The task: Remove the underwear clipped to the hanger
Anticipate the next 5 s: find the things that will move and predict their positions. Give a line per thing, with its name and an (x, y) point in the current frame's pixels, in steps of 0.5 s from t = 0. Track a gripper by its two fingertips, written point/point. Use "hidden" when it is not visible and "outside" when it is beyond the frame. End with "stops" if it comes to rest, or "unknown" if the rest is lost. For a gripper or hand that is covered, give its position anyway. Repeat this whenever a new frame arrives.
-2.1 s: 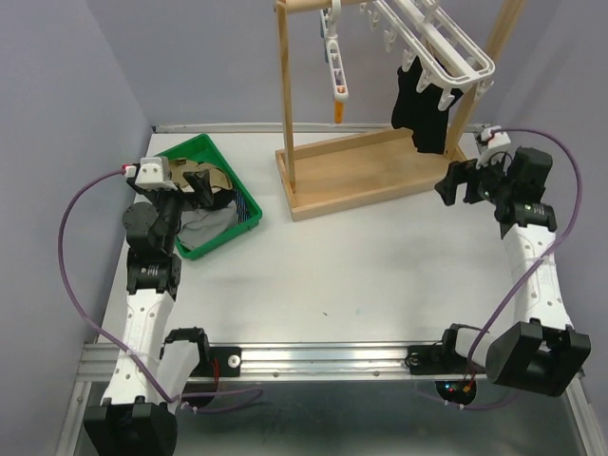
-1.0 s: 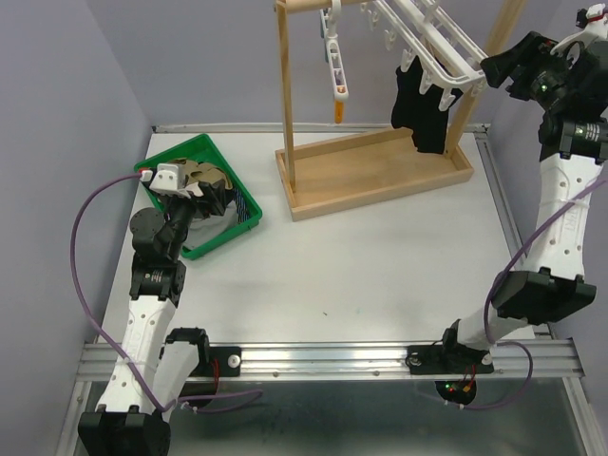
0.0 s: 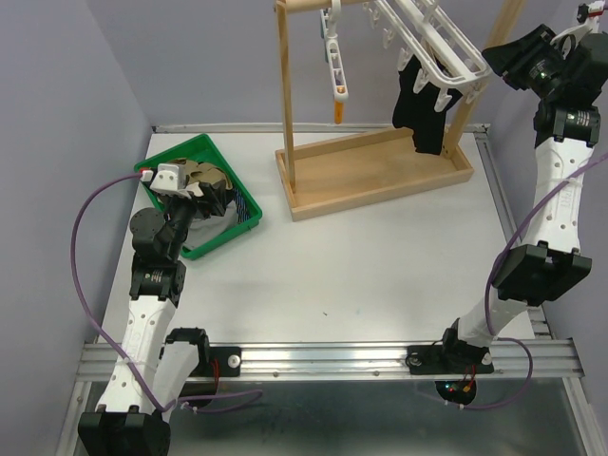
black underwear with beige waistband: (424, 103) (419, 104) (415, 106) (410, 108) (407, 106) (399, 106) (394, 108) (407, 118) (383, 111) (402, 114) (394, 106)
white rectangular clip hanger: (426, 30) (422, 31) (418, 32) (414, 32) (409, 32) (404, 30) (404, 30) (422, 32) (416, 33) stops
robot's left gripper: (189, 176)/(224, 180) (189, 176)/(224, 180) (189, 176)/(224, 180) (190, 176)/(224, 181) (191, 176)/(225, 181) (191, 176)/(225, 181) (191, 177)/(226, 181) (193, 178)/(226, 182) (195, 178)/(228, 183) (199, 178)/(232, 184) (203, 177)/(235, 185)
robot's right gripper: (484, 50)/(491, 56) (485, 55)/(493, 60) (476, 65)/(481, 69) (452, 75)/(457, 79) (432, 79)/(437, 82) (411, 82)/(416, 85) (387, 83)/(393, 85) (376, 80)/(383, 81) (379, 79)/(394, 76) (391, 81)/(413, 74) (432, 72)/(461, 66)

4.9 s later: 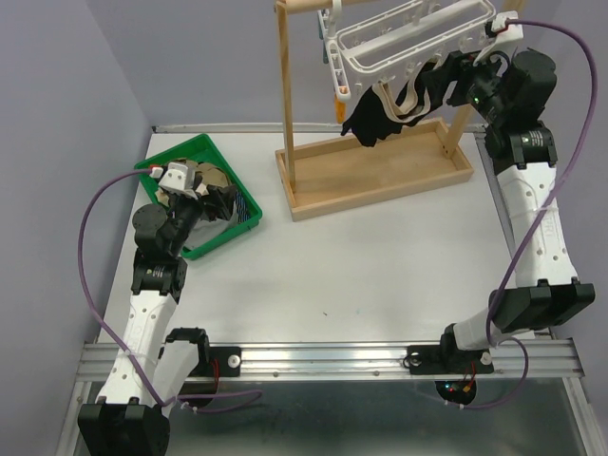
black underwear with beige waistband: (394, 105) (394, 108) (393, 106) (398, 110) (395, 108) (403, 107) (405, 114) (405, 112) stops
robot's right gripper: (425, 72)/(453, 67) (430, 87)/(466, 67) (426, 105)/(451, 78) (427, 88)/(450, 57) (424, 81)/(446, 51) (424, 69)/(448, 38) (424, 64)/(445, 37) (423, 65)/(441, 41) (424, 66)/(441, 42) stops

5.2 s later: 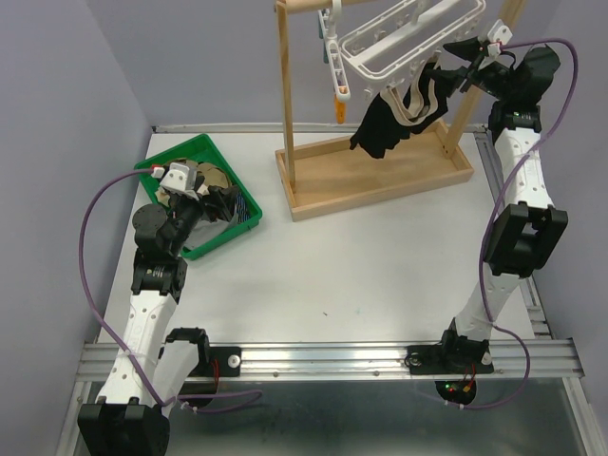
black underwear with beige waistband: (400, 109) (399, 108) (400, 108) (402, 108) (402, 108) (398, 110) (352, 142) (386, 143) (378, 146) (365, 149) (376, 145)
robot's left gripper: (205, 177)/(237, 186) (205, 177)/(237, 186) (205, 177)/(237, 186) (204, 177)/(236, 186) (204, 177)/(236, 186) (204, 177)/(236, 186) (204, 177)/(236, 186) (213, 177)/(244, 189) (222, 177)/(251, 190) (226, 177)/(254, 189) (257, 184)/(283, 200)
robot's right gripper: (427, 68)/(444, 45) (428, 66)/(446, 43) (426, 65)/(444, 43) (425, 60)/(442, 37) (426, 56)/(439, 38) (428, 52)/(435, 42) (427, 55)/(434, 43) (420, 72)/(435, 48) (420, 100)/(437, 76) (405, 142)/(423, 128) (392, 161)/(409, 143)

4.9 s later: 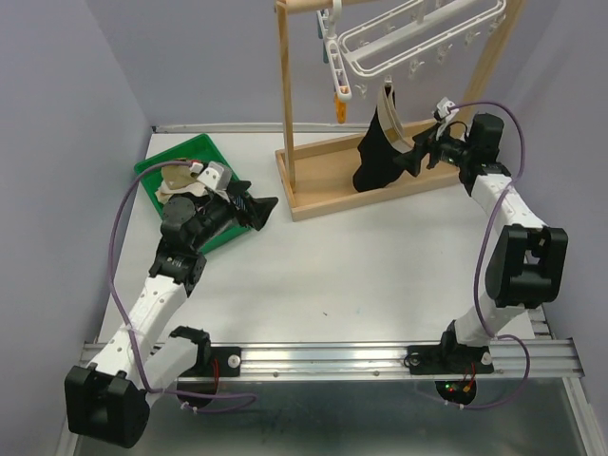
black underwear with beige waistband: (383, 144) (358, 147) (369, 144) (380, 140) (388, 139) (394, 139) (394, 147) (398, 146) (394, 147) stops
white rectangular clip hanger: (422, 33) (417, 33) (416, 33) stops
robot's left gripper: (250, 182)/(276, 197) (294, 188)/(318, 206) (304, 186)/(330, 205) (341, 165)/(370, 183) (376, 150)/(408, 169) (395, 117)/(427, 132) (396, 89)/(424, 104) (393, 109)/(419, 126) (378, 126)/(404, 146) (372, 149)/(398, 170) (368, 155)/(394, 173)
robot's right gripper: (393, 158)/(411, 139) (369, 167)/(382, 145) (366, 144)/(366, 144) (383, 147)/(383, 147) (397, 153)/(398, 153) (396, 153)/(396, 153) (395, 153)/(395, 153) (387, 167)/(405, 150) (416, 155)/(437, 128) (421, 137)/(432, 100) (409, 119)/(417, 78)

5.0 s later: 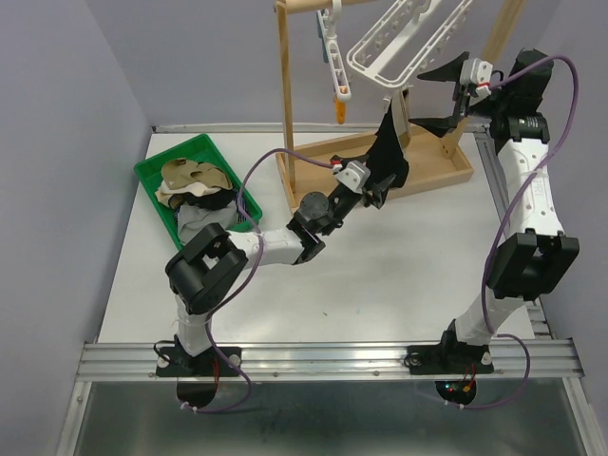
black underwear with beige waistband: (390, 145) (392, 146) (388, 144) (380, 142) (378, 142) (375, 141) (369, 142) (363, 144) (361, 145) stops
robot's left gripper: (368, 155)/(394, 173) (372, 148)/(398, 160) (380, 144)/(380, 144) (364, 140)/(364, 140) (370, 144)/(370, 144) (371, 147)/(371, 147) (370, 147)/(370, 147) (364, 150)/(364, 150) (353, 143)/(353, 143) stops
robot's right gripper: (409, 119)/(417, 78) (408, 115)/(419, 76) (408, 115)/(418, 76) (396, 114)/(405, 78) (384, 101)/(396, 69) (375, 95)/(388, 66) (373, 91)/(387, 59) (370, 97)/(384, 67) (369, 103)/(384, 70) (373, 85)/(387, 61) (372, 80)/(384, 60)

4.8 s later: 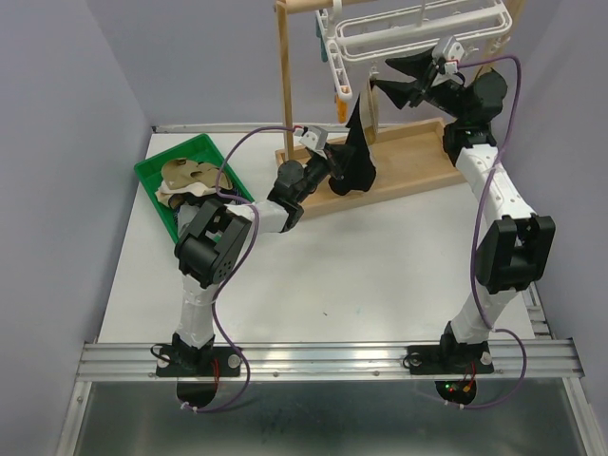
black underwear with beige waistband: (357, 145) (357, 145) (355, 145) (350, 146) (345, 145) (340, 142) (338, 141) (337, 143) (335, 145) (348, 149) (362, 152)
robot's left gripper: (355, 145)/(355, 145) (356, 145)/(356, 145) (353, 144)/(353, 144) (353, 148)/(353, 148) (342, 146)/(342, 146) (336, 135)/(336, 135) (336, 133)/(336, 133) (337, 136)/(337, 136) (337, 137)/(337, 137) (351, 145)/(351, 145) (366, 151)/(366, 151)
robot's right gripper: (374, 79)/(385, 60) (369, 92)/(381, 71) (369, 100)/(390, 69) (357, 101)/(378, 68) (355, 91)/(376, 58) (351, 86)/(372, 54) (350, 80)/(371, 47) (347, 80)/(368, 47) (347, 113)/(361, 82) (361, 132)/(374, 110) (365, 144)/(381, 137)

